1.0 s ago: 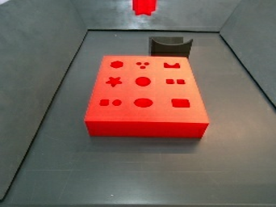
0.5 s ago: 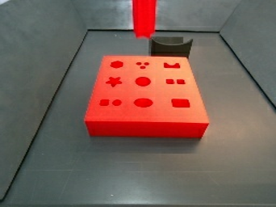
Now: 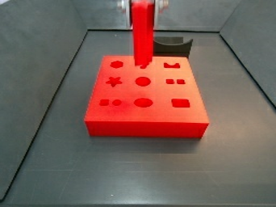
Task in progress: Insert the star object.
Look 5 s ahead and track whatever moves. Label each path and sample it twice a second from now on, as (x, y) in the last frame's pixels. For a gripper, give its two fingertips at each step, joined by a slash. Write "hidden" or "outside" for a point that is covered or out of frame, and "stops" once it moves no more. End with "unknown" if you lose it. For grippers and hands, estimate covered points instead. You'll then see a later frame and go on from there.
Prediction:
red star peg: (143, 35) (125, 48) (118, 52) (111, 56) (110, 58) (110, 60) (110, 62) (110, 64) (111, 70) (113, 76) (114, 80)
robot gripper: (129, 28)/(155, 28) (113, 42)/(136, 45) (107, 46)/(127, 50) (100, 49)/(119, 54) (100, 51)/(118, 56) (99, 53)/(118, 58) (99, 55)/(118, 60) (100, 59)/(119, 64) (102, 65)/(120, 70) (103, 71)/(121, 76) (105, 75)/(122, 81)

